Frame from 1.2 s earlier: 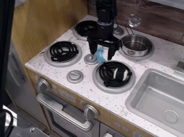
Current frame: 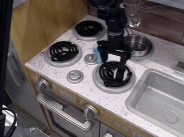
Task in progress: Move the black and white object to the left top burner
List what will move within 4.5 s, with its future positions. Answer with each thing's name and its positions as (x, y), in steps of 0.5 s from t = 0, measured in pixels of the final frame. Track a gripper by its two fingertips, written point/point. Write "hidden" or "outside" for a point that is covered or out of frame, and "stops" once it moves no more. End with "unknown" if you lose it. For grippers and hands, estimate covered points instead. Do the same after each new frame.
black and white sushi toy: (121, 74) (121, 74) (121, 74) (110, 58) (100, 43) (89, 37) (84, 36) (83, 34) (81, 30) hidden
black robot gripper: (104, 63)/(122, 69) (110, 69)/(128, 75) (109, 75)/(126, 82) (101, 59)/(116, 65) (93, 44)/(105, 47) (82, 39)/(93, 42) (78, 39)/(89, 41) (77, 37)/(88, 38) (74, 36)/(87, 38) (71, 39)/(86, 41)

